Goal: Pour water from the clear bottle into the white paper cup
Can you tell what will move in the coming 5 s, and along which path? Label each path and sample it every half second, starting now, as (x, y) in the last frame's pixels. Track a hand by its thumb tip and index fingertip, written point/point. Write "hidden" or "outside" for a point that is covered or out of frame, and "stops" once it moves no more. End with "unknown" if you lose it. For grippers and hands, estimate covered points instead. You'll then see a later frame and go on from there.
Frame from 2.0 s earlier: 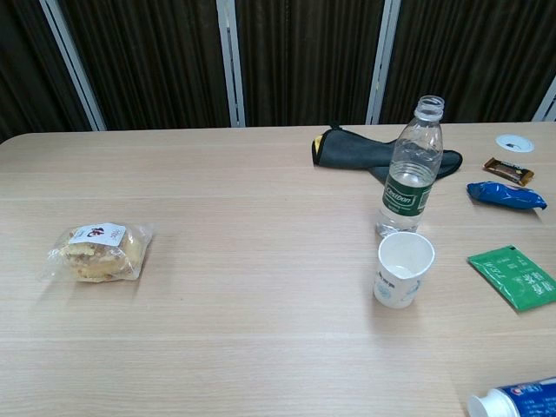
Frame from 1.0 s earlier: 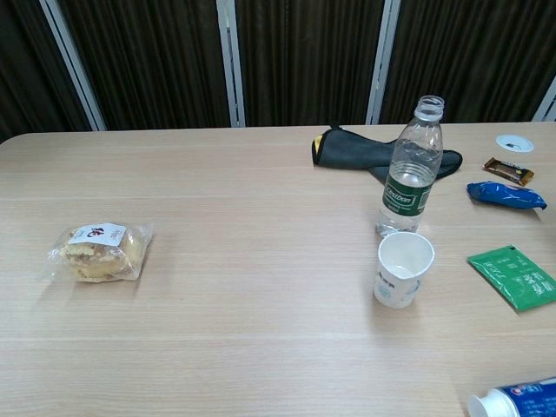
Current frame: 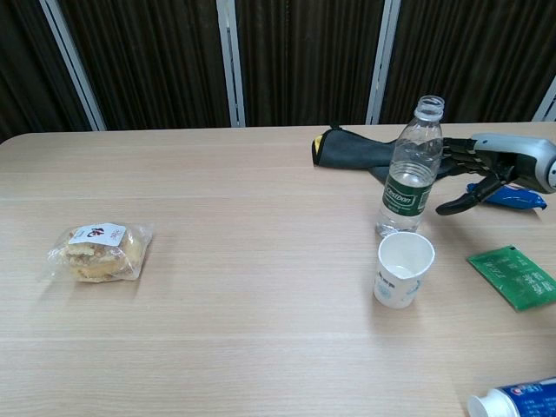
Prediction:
clear water bottle with green label: (412, 172) (412, 172) (416, 167) (428, 154) (506, 124) (549, 155) (536, 182) (513, 201) (500, 202) (499, 201) (498, 198)
five-fingered robot hand: (436, 210)/(419, 143) (409, 205)/(407, 148) (399, 193)/(407, 144) (405, 173)/(420, 131) (482, 149)/(490, 108) (545, 187)/(534, 144) (527, 219)/(518, 153) (504, 233)/(482, 171) (502, 232)/(473, 175) (506, 228)/(474, 172) (507, 224)/(473, 169)

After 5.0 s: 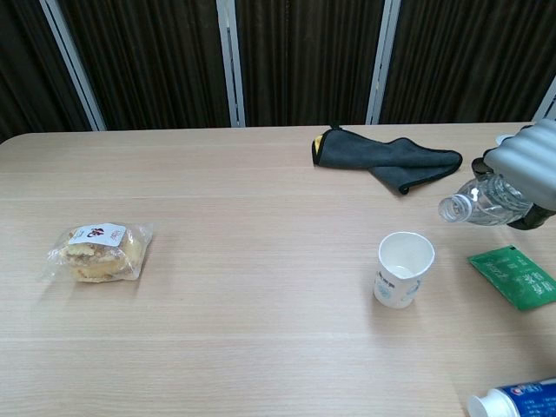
clear water bottle with green label: (498, 198) (498, 197) (498, 197) (493, 199) (493, 200) (489, 201) (491, 171) (479, 159) (454, 162) (444, 169) (449, 176)
five-fingered robot hand: (507, 224)/(473, 169) (511, 222)/(476, 166) (514, 219)/(476, 165) (512, 221)/(472, 166) (512, 222)/(472, 167) (502, 226)/(468, 169) (473, 204)/(473, 132) (453, 190)/(466, 130) (427, 185)/(447, 136) (419, 189)/(437, 146) (435, 201)/(434, 136)

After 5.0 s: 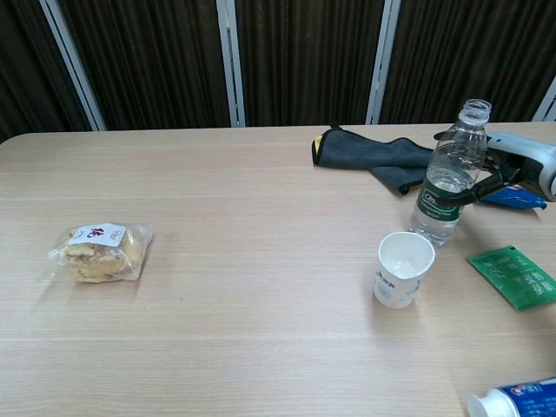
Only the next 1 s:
five-fingered robot hand: (435, 201)/(434, 136) (509, 224)/(480, 139) outside

